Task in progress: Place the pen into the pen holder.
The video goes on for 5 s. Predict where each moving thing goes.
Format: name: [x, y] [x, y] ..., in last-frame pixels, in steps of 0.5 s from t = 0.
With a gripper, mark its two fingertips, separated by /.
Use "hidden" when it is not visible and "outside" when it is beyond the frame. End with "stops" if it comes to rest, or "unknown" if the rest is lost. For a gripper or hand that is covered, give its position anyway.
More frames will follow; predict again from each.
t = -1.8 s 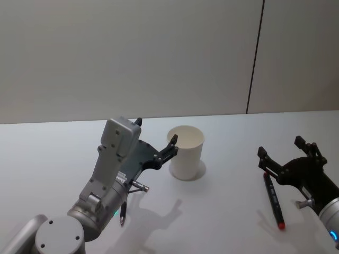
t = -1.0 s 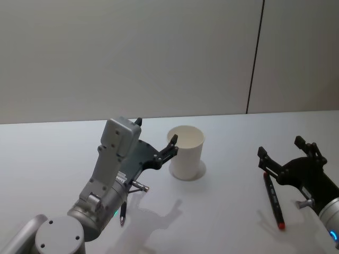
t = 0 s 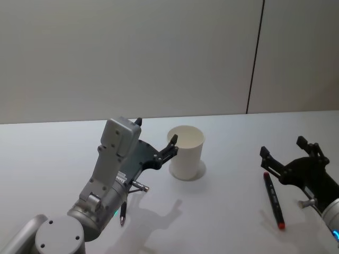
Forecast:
robot's right gripper: [262, 151]/[297, 140] [273, 150]/[306, 141] [275, 151]/[307, 144] [269, 158]/[300, 154] [259, 167]/[288, 163] [252, 172]/[281, 166] [254, 174]/[283, 168] [256, 176]/[286, 170] [253, 179]/[281, 173] [253, 179]/[281, 174] [258, 179]/[274, 175]

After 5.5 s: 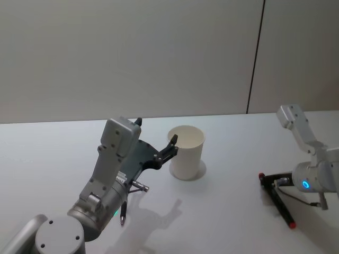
black marker with red ends: [277, 201] [275, 199] [272, 187] [269, 167] [269, 148] [266, 130] [260, 115] [237, 105] [218, 97] [206, 92] [195, 111]
robot's right gripper: [263, 183]/[268, 182] [262, 183]/[267, 182] [257, 167]/[262, 166] [256, 146]/[261, 144] [257, 126]/[262, 124] [257, 108]/[262, 105] [250, 94]/[256, 90] [231, 85]/[237, 81] [210, 79]/[215, 76] [202, 75]/[207, 71] [192, 71]/[197, 67]

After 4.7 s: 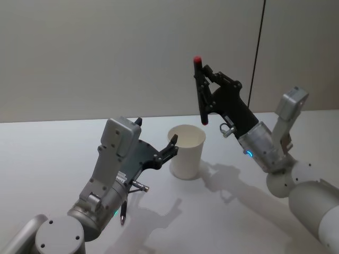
black marker with red ends: [201, 91] [191, 124] [186, 139] [183, 141] stops
robot's right gripper: [198, 72]/[203, 69] [189, 71]/[194, 67] [181, 74]/[197, 63] [179, 81]/[205, 63] [187, 85]/[214, 69] [202, 84]/[228, 69] [212, 87]/[240, 72] [233, 95]/[261, 82] [257, 110]/[286, 98] [273, 123]/[304, 112] [279, 129]/[310, 117]

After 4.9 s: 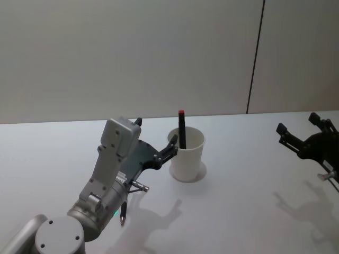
robot's left gripper: [139, 122]/[173, 139] [139, 123]/[173, 141] [134, 130]/[168, 146] [129, 133]/[162, 148] [120, 147]/[153, 160] [115, 155]/[148, 168] [112, 162]/[146, 173] [112, 172]/[145, 182] [112, 182]/[145, 192] [108, 185]/[141, 192] [107, 189]/[140, 194]

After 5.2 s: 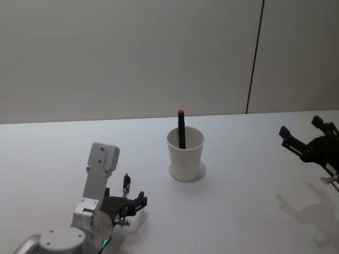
black and clear click pen: [124, 200] [124, 200] [124, 200] [124, 199] [124, 199] [119, 183] [113, 167] [117, 142] [125, 118] [147, 108] [168, 101]
robot's left gripper: [107, 192]/[140, 197] [107, 198]/[139, 203] [108, 200]/[134, 204] [115, 203]/[126, 205] [118, 206]/[123, 207] [113, 200]/[118, 202] [107, 176]/[111, 178] [105, 149]/[110, 151] [114, 125]/[119, 127] [132, 112]/[137, 115] [155, 109]/[160, 113]

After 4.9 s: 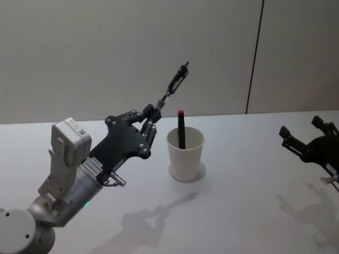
black and clear click pen: [164, 99] [186, 109] [209, 119] [232, 132] [251, 139] [260, 136] [263, 135] stops
robot's left gripper: [151, 109]/[156, 113] [172, 111]/[176, 115] [192, 120]/[196, 125] [214, 139]/[217, 145] [231, 145]/[234, 151] [240, 142]/[243, 148] [242, 141]/[245, 147] stops
robot's right gripper: [281, 131]/[313, 120] [281, 131]/[313, 120] [281, 131]/[313, 120] [281, 131]/[313, 120] [281, 131]/[313, 120] [281, 131]/[313, 120] [282, 131]/[313, 120] [283, 132]/[314, 120] [286, 137]/[316, 123] [292, 142]/[318, 128] [291, 146]/[310, 133]

